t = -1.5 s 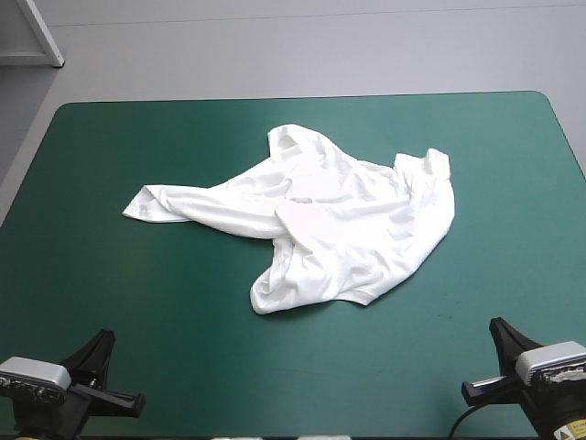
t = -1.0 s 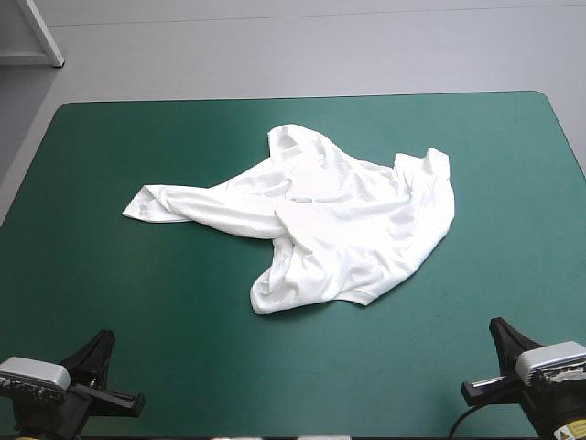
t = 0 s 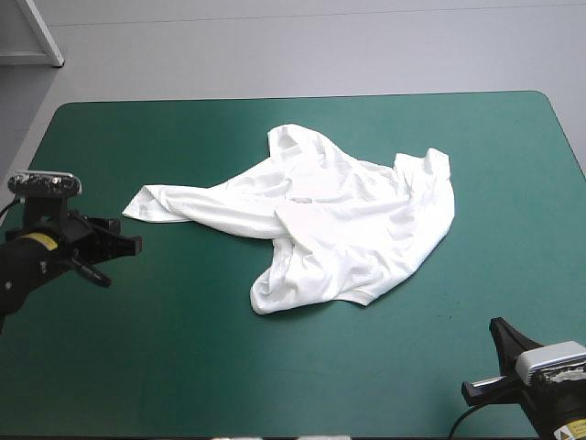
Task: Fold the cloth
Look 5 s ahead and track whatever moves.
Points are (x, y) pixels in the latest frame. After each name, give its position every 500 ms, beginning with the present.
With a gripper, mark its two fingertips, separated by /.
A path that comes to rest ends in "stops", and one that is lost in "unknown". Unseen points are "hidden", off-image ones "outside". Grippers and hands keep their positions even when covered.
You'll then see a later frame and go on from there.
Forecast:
left gripper: (112, 221)/(117, 225) (120, 211)/(122, 221) (128, 201)/(127, 217) (137, 195)/(133, 214) (145, 195)/(140, 212) (150, 199)/(147, 209) (151, 202)/(149, 207) (152, 202)/(150, 207) (152, 202)/(150, 207) (152, 201)/(150, 207) (145, 186)/(144, 191)
right gripper: (493, 321)/(501, 318) (492, 321)/(500, 318) (492, 321)/(500, 318) (491, 310)/(500, 307) (487, 280)/(498, 276) (471, 223)/(478, 205) (462, 189)/(465, 163) (453, 187)/(453, 160) (437, 188)/(436, 166) (434, 182)/(433, 176) (444, 125)/(444, 120)

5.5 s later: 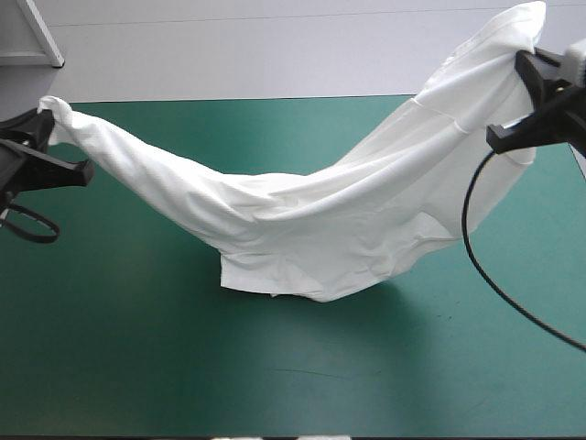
white T-shirt: (341, 203) (339, 327) (310, 332) (291, 266) stops
left gripper: (46, 111)/(51, 115) outside outside (185, 124)/(184, 129) (180, 109)/(172, 133) (140, 204)/(140, 229) (144, 315)/(143, 341) (152, 363)/(149, 386) (163, 363)/(158, 381) (171, 364)/(165, 376) (170, 363)/(166, 370)
right gripper: (517, 60)/(522, 52) outside (527, 122)/(534, 115) (434, 144)/(434, 139) (441, 131)/(438, 110) (460, 156)/(458, 127) (462, 169)/(459, 140) (464, 177)/(460, 147) (467, 180)/(464, 152) (466, 187)/(463, 160) (449, 212)/(446, 187)

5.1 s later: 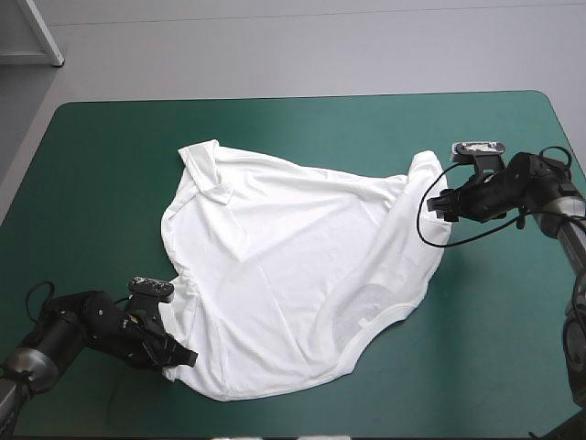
white T-shirt: (290, 262) (290, 259) (295, 239) (297, 246) (299, 253) (301, 256) (305, 247) (309, 237) (311, 230) stops
left gripper: (169, 363)/(167, 368) (169, 351)/(166, 357) (175, 270)/(173, 276) outside outside outside outside outside (186, 136)/(183, 145) (143, 156)/(140, 177) (147, 264)/(141, 289)
right gripper: (444, 219)/(441, 195) (428, 228)/(427, 221) (428, 178)/(428, 172) outside outside outside outside outside (426, 101)/(421, 83) (458, 89)/(455, 67) (467, 206)/(468, 184)

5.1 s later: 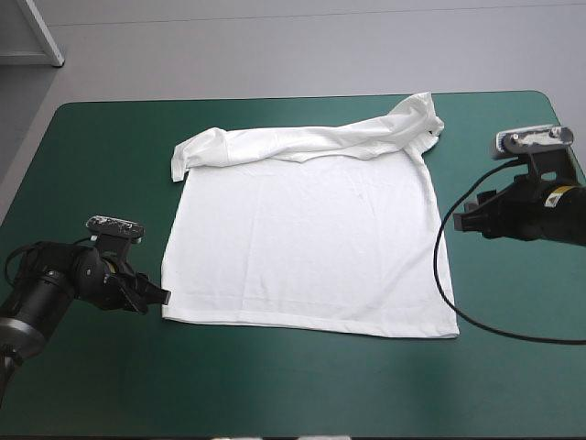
white T-shirt: (311, 230) (311, 230) (311, 230) (310, 218) (305, 187) (300, 155) (295, 155) (309, 197) (293, 139) (276, 15) (299, 103)
left gripper: (148, 281)/(142, 307) (171, 291)/(165, 306) (176, 298)/(173, 305) (167, 273)/(166, 278) (144, 200)/(146, 205) (121, 127)/(126, 132) outside outside outside outside (184, 66)/(185, 72)
right gripper: (468, 225)/(469, 203) (467, 277)/(469, 251) (461, 312)/(459, 284) (453, 301)/(449, 273) (459, 202)/(460, 184) (466, 103)/(470, 96) outside outside outside outside (438, 43)/(439, 37)

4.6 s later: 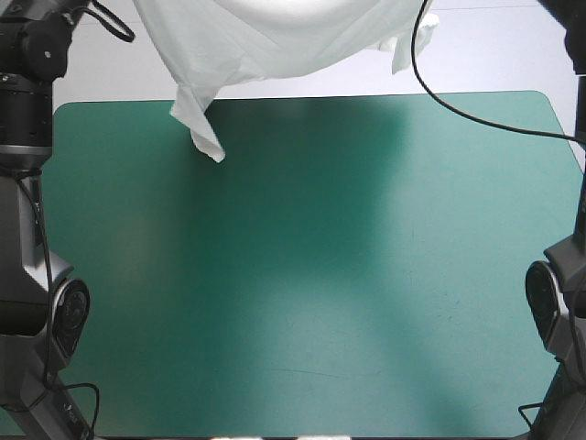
white T-shirt: (286, 27) (303, 113) (315, 150) (324, 192) (317, 231) (317, 239) stops
left gripper: outside (184, 92)/(185, 98) (184, 189)/(183, 194) (173, 256)/(171, 262) (153, 329)/(149, 337) (160, 323)/(148, 352) (166, 272)/(153, 305) (186, 199)/(178, 225) (199, 173)/(196, 194) (200, 192)/(198, 204) (199, 200)/(196, 205)
right gripper: outside (441, 71)/(442, 65) (455, 175)/(456, 169) (491, 264)/(491, 259) (479, 338)/(479, 329) (475, 349)/(476, 321) (475, 303)/(477, 278) (468, 254)/(471, 231) (464, 227)/(467, 206) (460, 228)/(464, 209) (449, 222)/(449, 199)

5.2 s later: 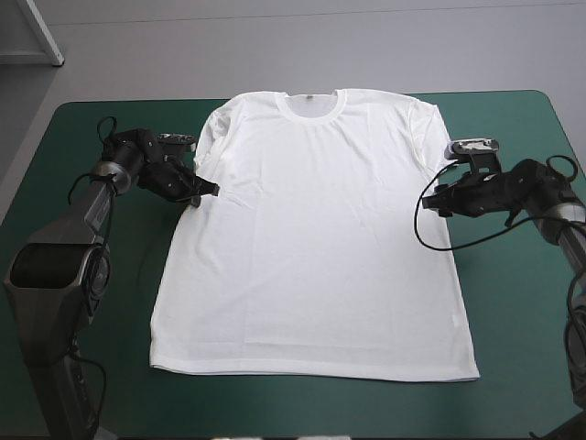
white T-shirt: (317, 240) (317, 240) (315, 233) (312, 219) (305, 169) (296, 111) (298, 93) (307, 143) (317, 192) (322, 237) (322, 253)
left gripper: (199, 200)/(196, 205) (199, 200)/(196, 205) (189, 178)/(187, 184) (172, 139)/(171, 144) (117, 72)/(119, 77) (96, 23)/(100, 27) (136, 40)/(138, 45) (154, 134)/(153, 139) (172, 228)/(169, 233) (168, 291)/(165, 297) (168, 305)/(164, 314)
right gripper: (440, 215)/(438, 188) (433, 214)/(431, 190) (429, 192)/(428, 185) (439, 153)/(439, 147) (472, 84)/(475, 78) (482, 34)/(486, 28) (454, 56)/(456, 50) (459, 139)/(460, 134) (463, 222)/(463, 217) (472, 280)/(472, 273) (469, 313)/(468, 301)

